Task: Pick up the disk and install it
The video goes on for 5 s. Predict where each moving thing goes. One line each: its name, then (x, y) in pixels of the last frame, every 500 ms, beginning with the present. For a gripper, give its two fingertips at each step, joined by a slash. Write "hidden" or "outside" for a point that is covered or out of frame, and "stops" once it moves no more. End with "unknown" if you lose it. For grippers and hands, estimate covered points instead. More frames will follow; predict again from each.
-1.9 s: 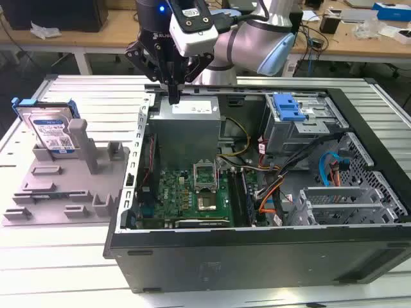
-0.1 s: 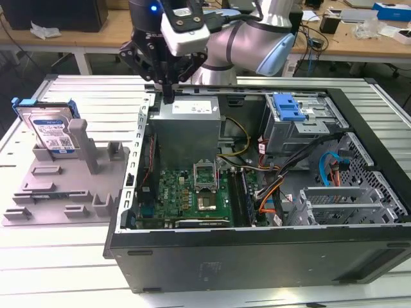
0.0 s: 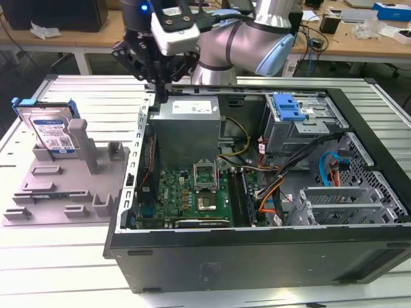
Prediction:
gripper: (161, 103)/(161, 103) (149, 101)/(148, 101) (136, 99)/(136, 99) (125, 97)/(124, 97) (111, 96)/(111, 96) (100, 96)/(99, 96) (88, 95)/(88, 95) (76, 94)/(76, 94) (58, 93)/(58, 93) (49, 91)/(49, 91) (48, 90)/(48, 90)

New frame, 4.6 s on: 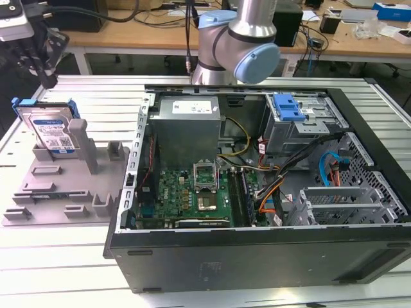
gripper: (48, 90)/(48, 90) (48, 90)/(48, 90) (48, 90)/(48, 90) (48, 90)/(48, 90) (46, 89)/(46, 89) (41, 89)/(40, 89) (40, 90)/(39, 90) (39, 91)/(38, 91) (38, 91)/(38, 92) (45, 90)/(30, 94) (48, 88)/(27, 95)

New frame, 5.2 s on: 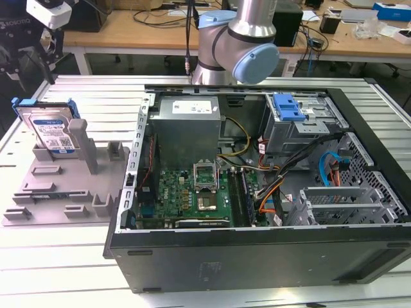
gripper: (48, 87)/(27, 95) (47, 87)/(27, 96) (47, 87)/(28, 96) (46, 87)/(29, 97) (45, 87)/(31, 98) (44, 88)/(32, 98) (44, 88)/(32, 99) (47, 87)/(35, 98) (47, 88)/(36, 99) stops

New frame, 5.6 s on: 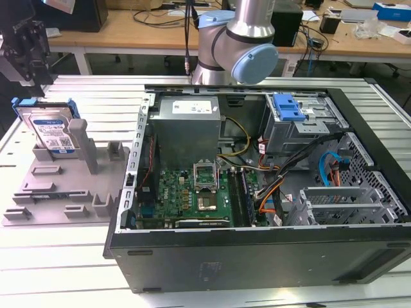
gripper: (45, 89)/(37, 101) (41, 89)/(33, 100) (36, 88)/(28, 99) (31, 89)/(24, 100) (32, 94)/(25, 105) (30, 95)/(24, 107) (30, 98)/(24, 109) (31, 99)/(25, 111) (31, 101)/(25, 113) stops

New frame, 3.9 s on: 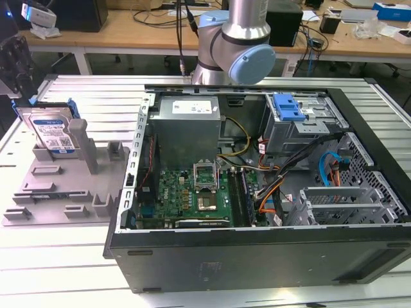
gripper: (31, 101)/(25, 112) (32, 102)/(25, 114) (32, 103)/(26, 115) (33, 104)/(27, 116) (34, 105)/(28, 117) (35, 107)/(29, 119) (36, 108)/(30, 120) (37, 110)/(30, 121) stops

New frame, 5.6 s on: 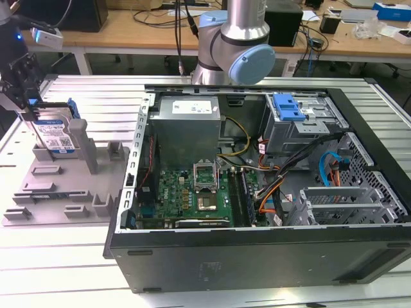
hard disk in blue caddy: (53, 129) (53, 129) (53, 128) (53, 128) (53, 128) (51, 124) (48, 118) (45, 112) (42, 103) (37, 93) (33, 83)
gripper: (39, 113)/(32, 125) (40, 114)/(33, 126) (39, 116)/(34, 126) (39, 117)/(34, 125) (39, 117)/(34, 125) (39, 117)/(34, 125) (36, 111)/(31, 119) (29, 98)/(23, 106) (22, 86)/(16, 94) (16, 74)/(9, 82) (8, 61)/(1, 68)

